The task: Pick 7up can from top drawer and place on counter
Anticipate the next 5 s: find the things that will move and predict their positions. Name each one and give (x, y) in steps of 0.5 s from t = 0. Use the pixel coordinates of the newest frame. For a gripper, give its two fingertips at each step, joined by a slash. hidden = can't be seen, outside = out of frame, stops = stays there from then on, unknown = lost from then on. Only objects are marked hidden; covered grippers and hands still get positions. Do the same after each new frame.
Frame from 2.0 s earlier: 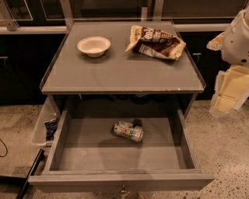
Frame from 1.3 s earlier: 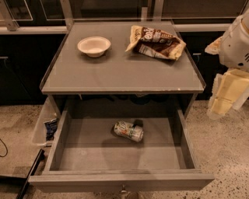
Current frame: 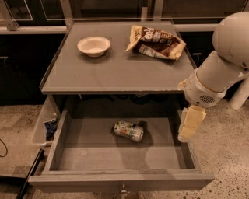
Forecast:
robot gripper with yellow fingers: (182, 140)/(178, 86) (171, 150)/(169, 99) (160, 156)/(160, 108) (152, 158)/(154, 112) (148, 157)/(152, 112) (141, 155)/(145, 111) (135, 156)/(139, 112) (130, 155)/(135, 114) (126, 152)/(132, 117) (126, 147)/(132, 119) (127, 142)/(132, 120)

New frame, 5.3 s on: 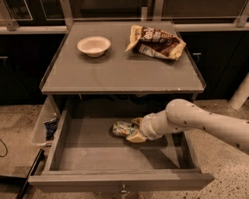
7up can: (127, 130) (129, 130) (133, 127) (141, 116) (147, 106) (149, 97) (144, 80) (139, 68) (137, 62) stops
robot gripper with yellow fingers: (127, 138)/(132, 121) (128, 138)/(133, 121) (133, 136)/(137, 118) (143, 127)/(145, 107) (149, 119)/(152, 96) (151, 109)/(154, 85) (147, 92)/(149, 68) (142, 79)/(143, 57) (139, 72)/(141, 52) (138, 70)/(141, 51) (137, 70)/(141, 52)

